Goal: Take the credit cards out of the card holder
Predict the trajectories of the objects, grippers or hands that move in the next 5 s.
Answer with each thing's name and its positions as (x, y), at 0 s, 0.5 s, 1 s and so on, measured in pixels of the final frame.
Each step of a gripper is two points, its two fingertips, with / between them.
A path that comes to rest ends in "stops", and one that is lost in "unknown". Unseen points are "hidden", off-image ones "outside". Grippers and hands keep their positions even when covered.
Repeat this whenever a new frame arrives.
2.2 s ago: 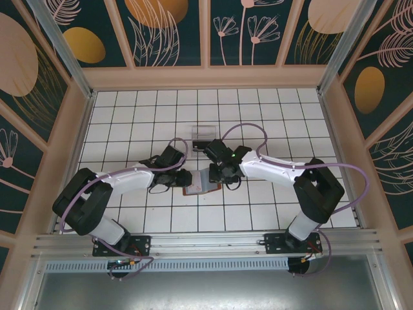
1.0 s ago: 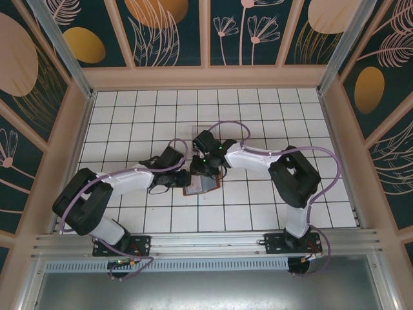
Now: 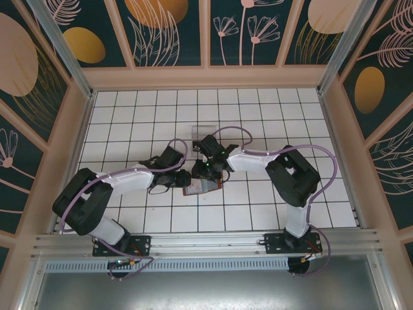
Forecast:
robot's right gripper: (191, 181)/(196, 182) (192, 180)/(197, 182) (194, 181)/(199, 182) (193, 185)/(199, 186) (197, 185)/(203, 186) (199, 183)/(204, 183) (202, 183)/(206, 184) (203, 185)/(207, 186) (206, 188)/(209, 189) (195, 182)/(199, 184) (198, 187)/(201, 189)

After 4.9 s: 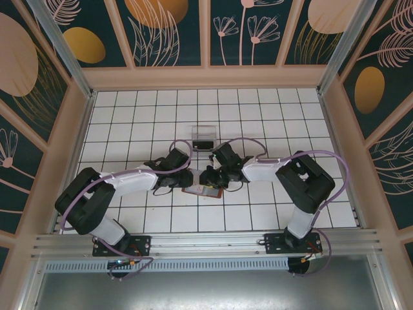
pale pink credit card: (197, 181) (198, 181) (199, 181) (199, 181) (198, 181) (198, 182) (202, 182) (206, 182) (211, 179) (211, 165) (210, 151)
robot's right gripper: (198, 187)/(201, 189) (199, 187)/(202, 189) (201, 188)/(204, 189) (201, 188)/(204, 189) (201, 188)/(203, 189) (200, 188)/(202, 189) (201, 188)/(202, 189) (209, 189)/(209, 189) (213, 186)/(214, 186) (213, 173)/(213, 173) (213, 160)/(213, 160)

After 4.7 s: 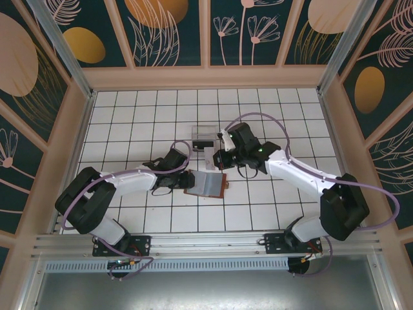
pale pink credit card: (210, 158) (210, 147) (207, 136) (205, 131) (204, 133) (204, 135) (204, 137) (204, 138) hidden (204, 138) (204, 138)
robot's left gripper: (187, 178)/(193, 178) (186, 179)/(193, 179) (186, 179)/(194, 179) (186, 179)/(194, 179) (186, 179)/(194, 179) (185, 181)/(192, 180) (185, 181)/(192, 180) (184, 182)/(191, 182) (178, 183)/(186, 182) (169, 175)/(177, 174) (163, 173)/(171, 171)
robot's right gripper: (211, 165)/(211, 165) (213, 153)/(213, 152) (208, 140)/(208, 140) (206, 134)/(206, 134) (205, 138)/(205, 137) (204, 139)/(205, 137) (203, 135)/(203, 130) (194, 132)/(198, 127) (198, 144)/(200, 143) (193, 172)/(196, 173) (183, 186)/(188, 187)

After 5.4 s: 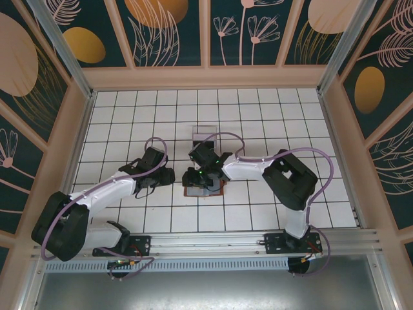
robot's left gripper: (163, 173)/(171, 172) (163, 173)/(171, 172) (164, 175)/(172, 174) (166, 175)/(174, 174) (166, 175)/(174, 174) (166, 175)/(174, 174) (166, 175)/(174, 174) (166, 175)/(174, 174) (167, 176)/(175, 175) (170, 176)/(178, 175) (180, 177)/(188, 177)
robot's right gripper: (182, 189)/(188, 190) (185, 189)/(193, 190) (188, 190)/(197, 190) (186, 189)/(195, 189) (182, 190)/(191, 191) (190, 189)/(199, 190) (195, 189)/(204, 189) (198, 188)/(209, 187) (205, 185)/(216, 184) (213, 184)/(224, 184) (214, 188)/(225, 189)

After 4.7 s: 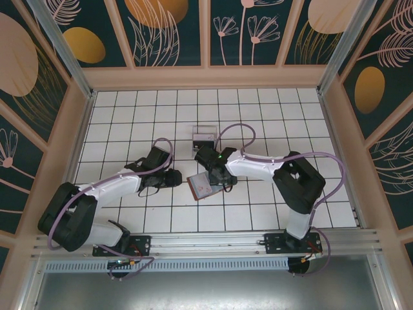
robot's left gripper: (172, 176)/(180, 175) (184, 178)/(192, 177) (187, 178)/(194, 178) stops
robot's right gripper: (213, 185)/(225, 185) (212, 191)/(222, 192) (208, 193)/(218, 195) (198, 180)/(208, 181) (189, 173)/(197, 176) (190, 175)/(196, 178) (193, 180)/(200, 182) (195, 180)/(202, 183) (197, 182)/(204, 184) (200, 184)/(206, 186) (203, 186)/(205, 187)

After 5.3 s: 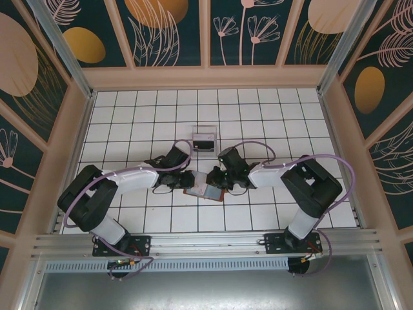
second pale pink credit card: (201, 183) (201, 183) (201, 184) (205, 185) (208, 186) (211, 185) (214, 177) (215, 168) (216, 162) (212, 149) (206, 133)
robot's left gripper: (189, 179)/(193, 179) (190, 179)/(194, 179) (190, 179)/(194, 179) (189, 179)/(195, 179) (189, 179)/(195, 179) (189, 179)/(195, 179) (189, 182)/(194, 182) (181, 182)/(187, 182) (176, 177)/(184, 177) (171, 182)/(178, 182) (170, 182)/(178, 182)
robot's right gripper: (204, 186)/(206, 187) (204, 187)/(205, 188) (204, 187)/(205, 188) (207, 189)/(207, 189) (212, 190)/(212, 190) (214, 189)/(214, 189) (215, 181)/(215, 181) (214, 170)/(214, 170) (214, 164)/(214, 164) (213, 152)/(213, 152) (206, 135)/(206, 135)

